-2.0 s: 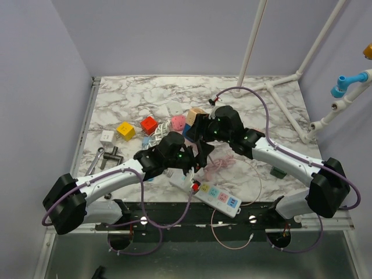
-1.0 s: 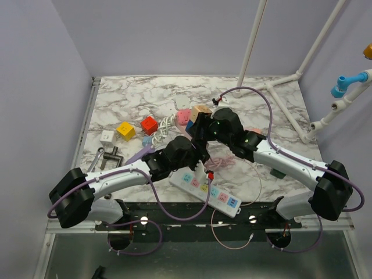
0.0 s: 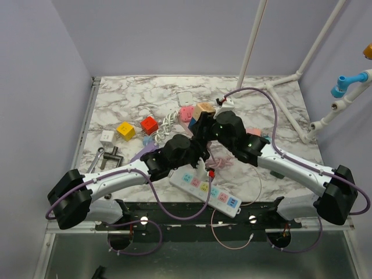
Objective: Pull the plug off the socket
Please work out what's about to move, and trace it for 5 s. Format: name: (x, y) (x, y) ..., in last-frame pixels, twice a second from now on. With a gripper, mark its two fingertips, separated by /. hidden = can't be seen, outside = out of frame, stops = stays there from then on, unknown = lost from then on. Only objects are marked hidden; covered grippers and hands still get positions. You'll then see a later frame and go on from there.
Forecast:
beige cube socket: (204, 111) (206, 113) (218, 100) (231, 85) (223, 93) (207, 108) (191, 124) (176, 140) (170, 146) (173, 144) (174, 144)
dark blue cube plug: (196, 124) (200, 128) (209, 113) (217, 94) (212, 103) (202, 121) (193, 138) (187, 148) (186, 151) (188, 149) (186, 146)
pink square adapter: (187, 113) (192, 116) (189, 122) (184, 129) hidden hidden hidden (178, 131) stops
white square plug: (185, 99) (192, 102) (188, 110) (182, 118) (178, 119) (176, 120) stops
pink power strip: (189, 130) (195, 132) (191, 138) (186, 144) (185, 145) (185, 146) (185, 146) hidden hidden hidden (185, 146)
purple power strip: (143, 155) (146, 155) (143, 158) (138, 162) (136, 164) (135, 166) (134, 168) stops
robot's left gripper: (206, 139)/(204, 144) (208, 143)/(206, 148) (210, 144)/(208, 148) (195, 155)/(193, 159) (198, 143)/(190, 159) (185, 127)/(183, 149) (172, 113)/(177, 139) (177, 126)/(177, 152) (177, 137)/(173, 161) (178, 138)/(174, 154) (177, 138)/(175, 154)
robot's right gripper: (193, 124)/(207, 124) (198, 127)/(212, 126) (203, 127)/(216, 127) (216, 90)/(230, 93) (215, 99)/(228, 99) (211, 119)/(224, 117) (195, 142)/(204, 132) (179, 156)/(184, 141) (177, 156)/(182, 140) (177, 155)/(183, 138) (180, 155)/(190, 131)

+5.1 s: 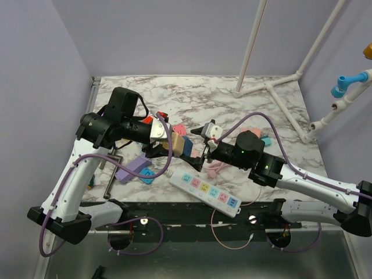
beige cube socket: (174, 144) (176, 142) (177, 144) (179, 145) (177, 144) (175, 143) (173, 142) (173, 142) (173, 142) (170, 141) (167, 141)
dark blue cube plug: (186, 146) (189, 145) (192, 147) (195, 148) (194, 147) (192, 146) (191, 145) (191, 145) (192, 146) (193, 153) (195, 159)
robot's left gripper: (177, 137)/(175, 154) (179, 135)/(176, 153) (180, 136)/(177, 154) (182, 138)/(179, 156) (182, 137)/(178, 154) (179, 134)/(175, 153) (179, 136)/(175, 154) (179, 136)/(176, 154) (179, 136)/(176, 153) (182, 137)/(177, 155) (173, 132)/(169, 152)
robot's right gripper: (180, 156)/(190, 131) (173, 158)/(180, 133) (175, 156)/(180, 138) (179, 157)/(185, 140) (179, 155)/(186, 138) (181, 161)/(191, 138) (181, 155)/(191, 130) (173, 156)/(180, 131) (174, 153)/(179, 135) (178, 154)/(184, 137) (189, 167)/(194, 152)

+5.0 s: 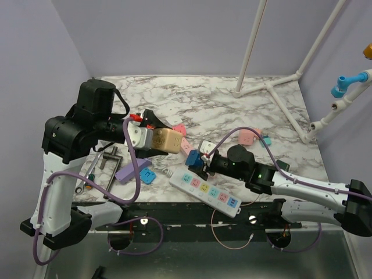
beige cube socket: (167, 141) (152, 125) (137, 109) (129, 118) (129, 135) (130, 140) stops
dark blue cube plug: (195, 159) hidden hidden (225, 125) (223, 131) (223, 134) (223, 134) hidden (223, 132) stops
pink power strip: (185, 146) (185, 146) (185, 146) (185, 146) (185, 146) (185, 146) (185, 146) (185, 146) (185, 147) (187, 147) (193, 148)
robot's left gripper: (173, 132)/(169, 152) (167, 111)/(169, 127) (133, 104)/(142, 111) (125, 120)/(135, 124) (125, 136)/(134, 140) (124, 138)/(133, 143) (122, 137)/(137, 146) (120, 121)/(136, 134) (127, 118)/(141, 133) (130, 117)/(145, 131) (149, 124)/(160, 139)
robot's right gripper: (189, 167)/(195, 151) (189, 142)/(200, 131) (209, 118)/(222, 116) (218, 125)/(230, 127) (215, 131)/(228, 132) (217, 132)/(230, 132) (212, 129)/(231, 128) (188, 127)/(207, 123) (182, 148)/(198, 142) (184, 152)/(194, 147) (193, 153)/(201, 147)

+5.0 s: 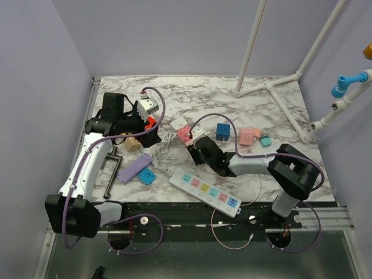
pink square adapter: (185, 134) (185, 121) (177, 124) (176, 125) (175, 125) (175, 125) (174, 125) (175, 124) (178, 124) hidden hidden
white square plug: (178, 123) (178, 112) (168, 114) hidden hidden hidden hidden hidden hidden hidden hidden
pink power strip: (194, 148) (195, 137) (188, 135) (186, 133) (185, 130) (183, 128) (184, 128) (184, 128) (187, 127) (188, 129) (186, 132)
purple power strip: (135, 169) (145, 160) stops
robot's left gripper: (150, 124)/(161, 139) (158, 104)/(165, 123) (158, 105)/(162, 119) (165, 120)/(165, 134) (168, 120)/(169, 141) (171, 118)/(175, 139) (173, 114)/(179, 135) (175, 118)/(179, 131) (177, 124)/(178, 127) (180, 124)/(181, 127) (177, 124)/(178, 127)
robot's right gripper: (194, 153)/(201, 147) (194, 140)/(202, 134) (189, 141)/(196, 134) (187, 142)/(194, 135) (186, 140)/(194, 134) (185, 140)/(192, 134) (185, 140)/(192, 134) (186, 140)/(192, 134) (187, 140)/(194, 134) stops

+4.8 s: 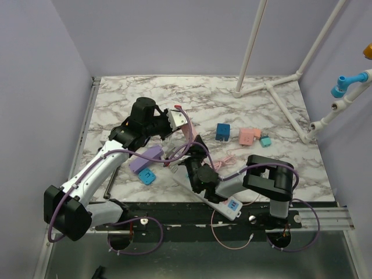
pink square adapter: hidden hidden hidden hidden (171, 128) (172, 135) (173, 142) (174, 148) (178, 148) stops
pink power strip: (188, 130) (183, 134) (184, 132) (193, 133) (192, 141) hidden hidden hidden hidden hidden (192, 142)
robot's left gripper: (179, 123)/(180, 127) (173, 125)/(175, 128) (169, 121)/(170, 125) (166, 120)/(168, 124) (165, 129)/(166, 133) (170, 143)/(170, 147) (171, 147)/(171, 151) (172, 145)/(171, 152) (172, 134)/(169, 163) (170, 135)/(167, 158) (171, 140)/(169, 151)
robot's right gripper: (189, 140)/(196, 135) (186, 141)/(193, 135) (188, 140)/(195, 135) (192, 146)/(199, 140) (178, 151)/(194, 137) (180, 155)/(190, 129) (172, 158)/(174, 141) (170, 153)/(171, 148) (174, 150)/(175, 146) (179, 153)/(180, 148) (181, 150)/(182, 145)

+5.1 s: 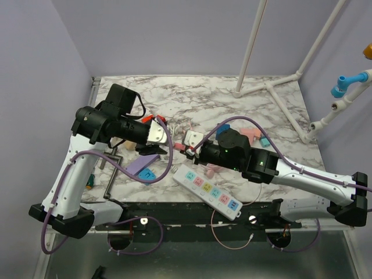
pink square adapter: (180, 147) (181, 145) (182, 148) (185, 154) hidden hidden hidden hidden (232, 145) (230, 145) hidden
white square plug: (169, 145) (169, 144) (169, 143) hidden hidden hidden hidden (152, 140) stops
robot's left gripper: (171, 139)/(168, 153) (172, 140)/(171, 145) (169, 142)/(168, 146) (158, 146)/(157, 150) (150, 125)/(151, 128) (144, 134)/(146, 136) (140, 132)/(143, 134) (136, 129)/(146, 137) (132, 110)/(148, 123) (128, 107)/(145, 118) (116, 106)/(136, 115)
robot's right gripper: (181, 150)/(182, 145) (181, 148)/(183, 143) (181, 149)/(183, 144) (192, 157)/(193, 153) (215, 128)/(218, 127) (229, 131)/(233, 131) (232, 135)/(236, 135) (231, 139)/(239, 139) (225, 125)/(241, 126) (192, 125)/(211, 122) (186, 143)/(203, 138)

